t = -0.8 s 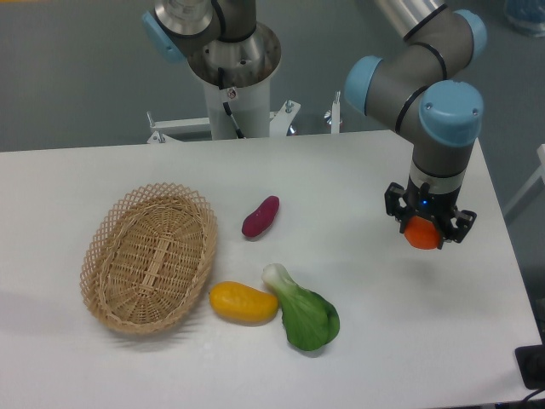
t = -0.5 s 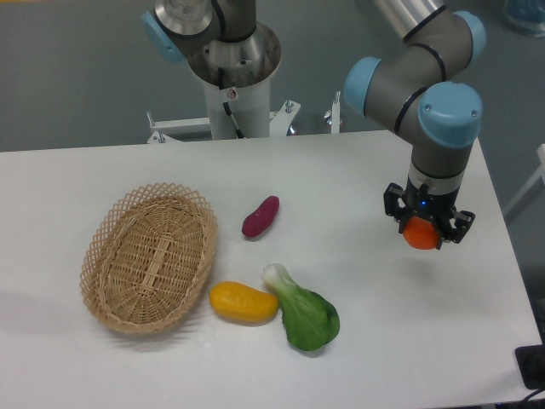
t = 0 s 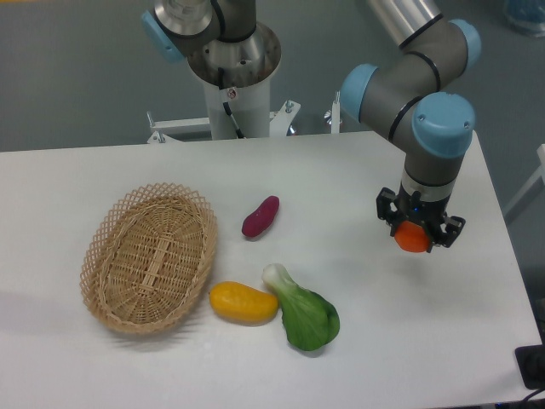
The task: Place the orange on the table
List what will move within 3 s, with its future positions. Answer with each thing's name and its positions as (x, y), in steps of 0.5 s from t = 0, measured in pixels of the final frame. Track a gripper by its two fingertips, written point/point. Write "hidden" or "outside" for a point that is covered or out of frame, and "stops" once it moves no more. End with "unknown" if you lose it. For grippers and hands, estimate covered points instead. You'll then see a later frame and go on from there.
orange: (412, 233) (371, 231) (316, 226) (300, 230) (297, 238) (293, 247) (292, 251)
gripper: (423, 247)/(402, 238) (377, 243)/(359, 233) (322, 236)/(305, 224) (310, 244)/(289, 228) (323, 252)/(289, 224) (376, 256)/(335, 232) (422, 261)/(378, 239)

